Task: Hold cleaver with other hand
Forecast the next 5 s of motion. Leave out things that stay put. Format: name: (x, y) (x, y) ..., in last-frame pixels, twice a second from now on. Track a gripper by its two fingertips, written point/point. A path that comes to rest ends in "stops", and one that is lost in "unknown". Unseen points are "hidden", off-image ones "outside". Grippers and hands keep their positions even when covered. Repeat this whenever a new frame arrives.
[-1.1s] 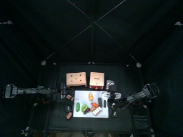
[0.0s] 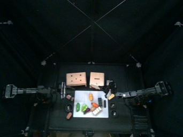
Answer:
wooden toy cleaver: (97, 88) (95, 87) (93, 88) (92, 90) (92, 92) (91, 94) (91, 90) (92, 83) (93, 81) (95, 82) (95, 84)
robot's right gripper: (101, 89)/(102, 87) (99, 90)/(100, 88) (97, 91)/(98, 89) (97, 92)/(98, 90) (96, 94)/(97, 93) (96, 93)/(96, 91) (97, 91)/(97, 89) (101, 82)/(101, 81) (100, 83)/(101, 81) (102, 83)/(103, 82) (104, 81)/(106, 79)

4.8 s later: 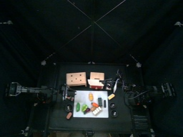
wooden toy cleaver: (96, 83) (94, 87) (92, 92) (91, 93) (91, 92) stops
robot's left gripper: (76, 91)/(75, 96) (76, 91)/(76, 96) (76, 90)/(75, 96) (78, 90)/(77, 97) (81, 88)/(80, 95) (85, 90)/(84, 97) (84, 90)/(83, 94) (84, 91)/(83, 93) (84, 92)/(84, 95) (85, 94)/(84, 96) (86, 93)/(85, 96)
robot's right gripper: (103, 83)/(104, 81) (103, 83)/(104, 81) (98, 93)/(98, 91) (96, 94)/(96, 92) (98, 92)/(98, 90) (97, 92)/(97, 89) (97, 92)/(97, 89) (96, 91)/(96, 89) (97, 92)/(97, 90) stops

